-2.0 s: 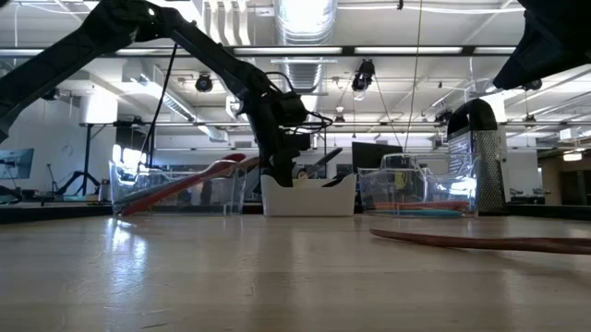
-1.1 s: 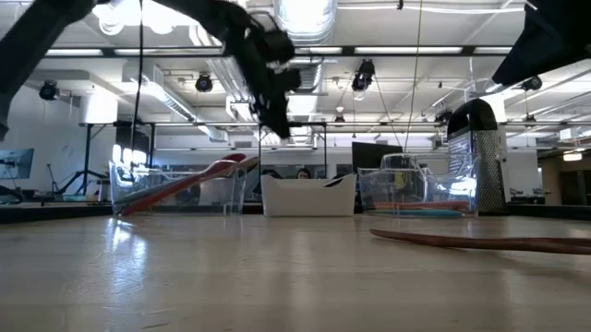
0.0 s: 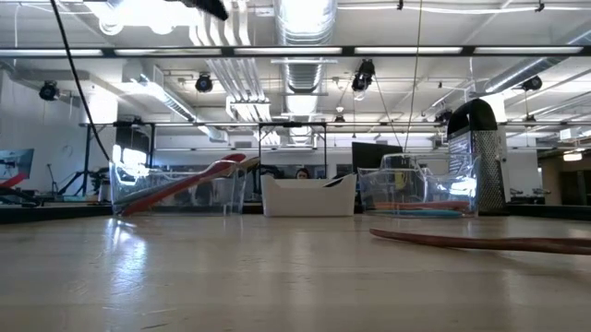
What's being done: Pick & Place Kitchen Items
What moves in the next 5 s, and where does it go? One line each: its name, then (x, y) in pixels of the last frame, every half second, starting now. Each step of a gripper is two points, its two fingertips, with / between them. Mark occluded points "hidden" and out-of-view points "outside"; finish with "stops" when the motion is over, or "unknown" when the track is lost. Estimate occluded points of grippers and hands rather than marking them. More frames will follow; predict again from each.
dark wooden spoon: (517, 243) (517, 243) (517, 243) (516, 244) (513, 244) (513, 197) (513, 178) (505, 171) (482, 154) (455, 135) (424, 117)
robot's left gripper: (229, 17)/(222, 3) (202, 56)/(192, 46) (204, 54)/(195, 43) (204, 55)/(195, 43) (204, 55)/(195, 44) (203, 55)/(195, 43) (193, 78)/(180, 57) (234, 84)/(222, 48) (290, 110)/(284, 70) (324, 117)/(317, 76) (323, 120)/(317, 78)
robot's right gripper: outside (527, 74)/(527, 91) (554, 175)/(552, 187) outside outside/(589, 291) (569, 204)/(569, 204) (563, 188)/(562, 188) (542, 183)/(539, 182) (511, 178)/(507, 176) (478, 133)/(475, 133) (437, 126)/(436, 125)

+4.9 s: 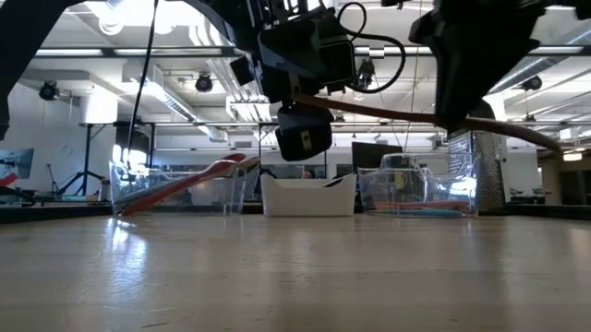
dark wooden spoon: (434, 120) (383, 108) (383, 107) (374, 120) (332, 115) (279, 81) (236, 86) (210, 131) (194, 160) (192, 173) (188, 181)
robot's left gripper: (323, 120)/(316, 78) (323, 121)/(316, 79) (322, 117)/(322, 112) (321, 121)/(320, 117) (301, 142)/(301, 141) (261, 81)/(261, 81) (219, 96)/(220, 96) (200, 143)/(201, 143) (176, 167)/(176, 168) (176, 179)/(177, 180) (169, 184)/(174, 187)
robot's right gripper: (448, 127)/(446, 126) (399, 116)/(398, 115) (387, 108)/(386, 108) (365, 24)/(361, 32) outside (550, 24)/(547, 25) (549, 30)/(547, 30) (552, 42)/(549, 42) stops

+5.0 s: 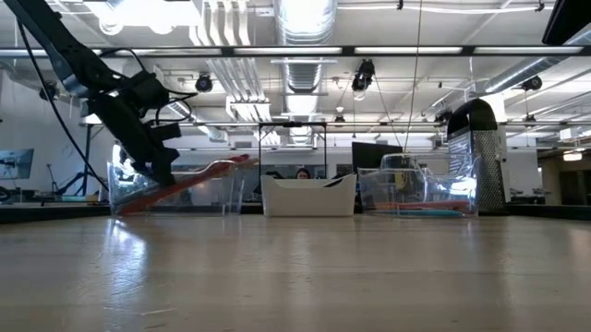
robot's left gripper: (170, 185)/(175, 187) (176, 141)/(182, 141) (200, 50)/(198, 42) (171, 43)/(165, 36) (168, 63)/(163, 59) (166, 62)/(161, 59) (148, 102)/(142, 101) (143, 80)/(138, 77) stops
robot's right gripper: (551, 43)/(548, 43) (549, 44)/(547, 44) outside outside (468, 49)/(467, 50) (504, 147)/(503, 147) (533, 183)/(532, 183) (472, 111)/(471, 111) (468, 64)/(467, 65) stops

